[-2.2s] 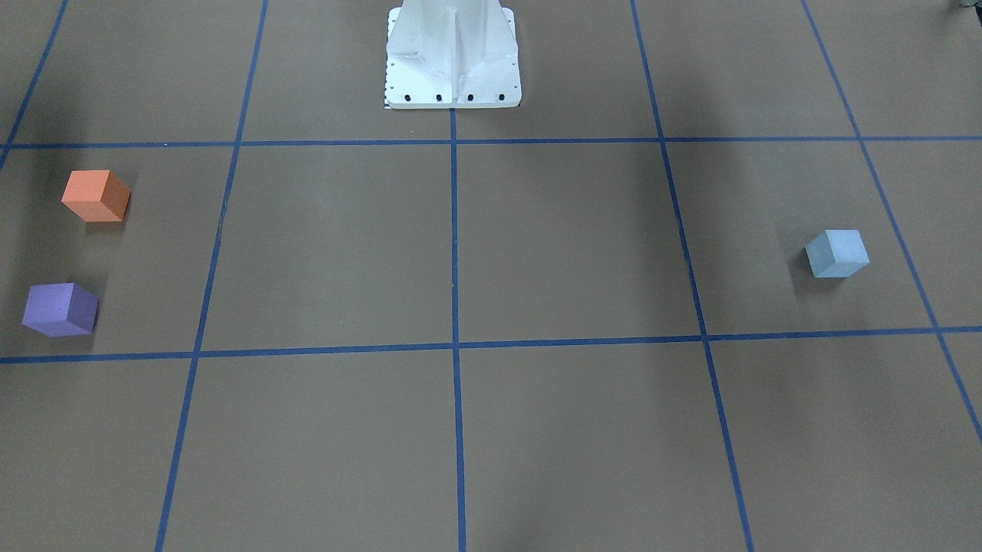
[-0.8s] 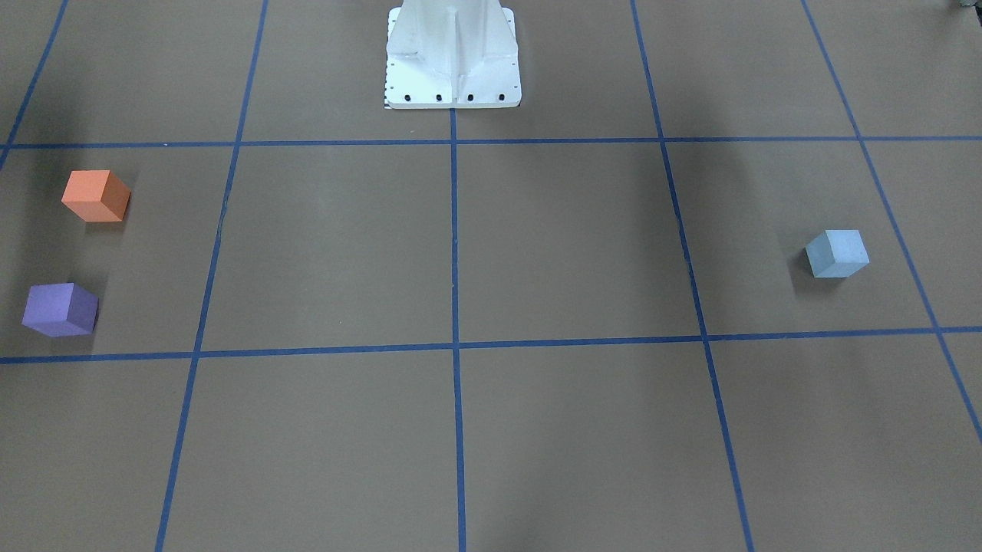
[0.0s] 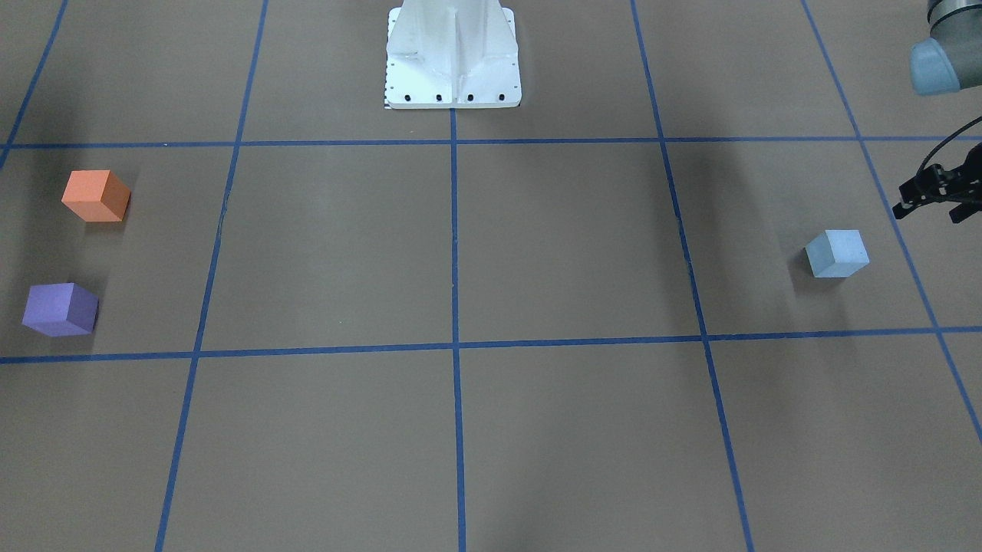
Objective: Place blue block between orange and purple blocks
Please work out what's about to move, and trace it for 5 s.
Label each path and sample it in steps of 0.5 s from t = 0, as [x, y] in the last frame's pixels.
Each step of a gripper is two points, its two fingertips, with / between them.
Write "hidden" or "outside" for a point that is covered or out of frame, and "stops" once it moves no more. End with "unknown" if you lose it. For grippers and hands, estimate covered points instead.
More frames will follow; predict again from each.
light blue block: [836, 253] [836, 253] [832, 253] [827, 254] [823, 254] [704, 256] [607, 255] [538, 253] [470, 250] [457, 250] [457, 250]
robot's left gripper: [949, 219]/[896, 214] [886, 235]/[836, 231] [873, 245]/[823, 244] [858, 259]/[817, 257] [835, 258]/[806, 256] [742, 262]/[711, 261] [573, 255]/[542, 254] [489, 250]/[457, 249] [479, 247]/[431, 248] [517, 244]/[459, 243] [691, 252]/[627, 243]
robot's right gripper: outside outside outside outside outside outside outside outside outside outside [54, 200]/outside

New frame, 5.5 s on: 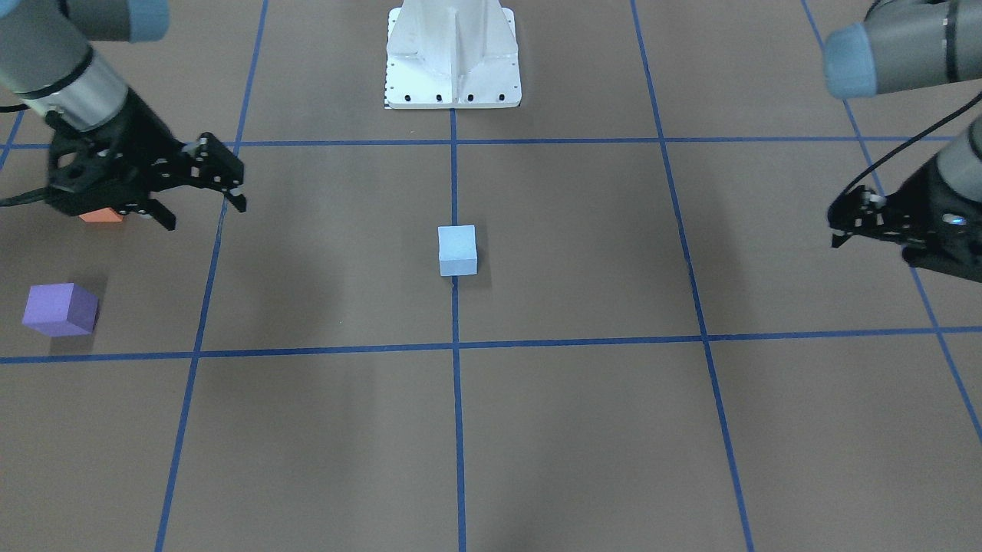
light blue block: [457, 250] [457, 250] [457, 250] [457, 250] [457, 250] [445, 249] [305, 241] [165, 233] [75, 231] [73, 239] [75, 244]
robot's left gripper: [909, 260]/[837, 242] outside outside outside outside outside outside outside stops
robot's right gripper: [247, 208]/[182, 225] [404, 215]/[342, 225] [458, 234]/[404, 242] [480, 238]/[427, 245] [479, 251]/[430, 258] [471, 250]/[440, 255] [388, 232]/[351, 239] [197, 229]/[154, 238] [80, 228]/[39, 234] [84, 246]/[50, 248] [104, 249]/[70, 250]

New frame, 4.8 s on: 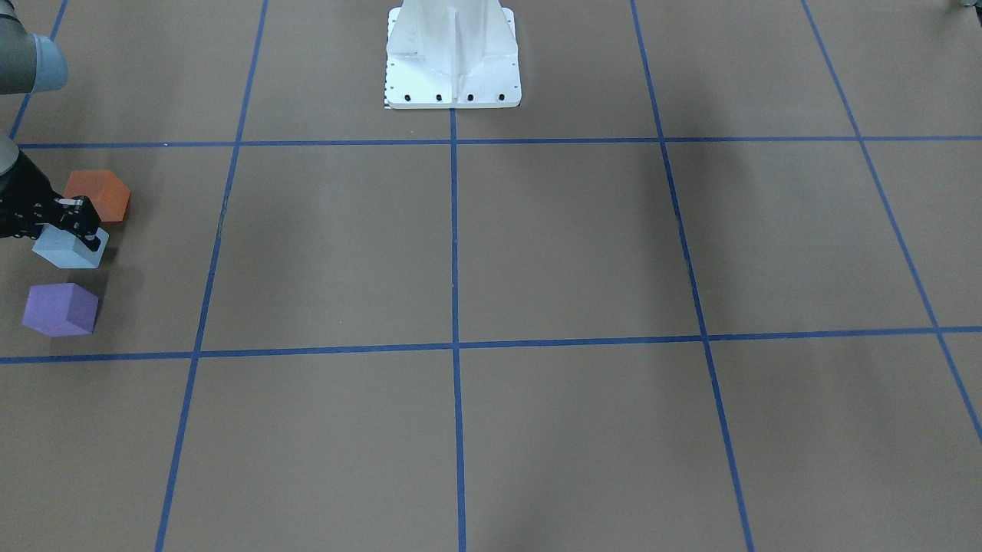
robot's right gripper: [97, 248]/[63, 250] [111, 246]/[66, 249] [80, 224]/[24, 234] outside outside stops

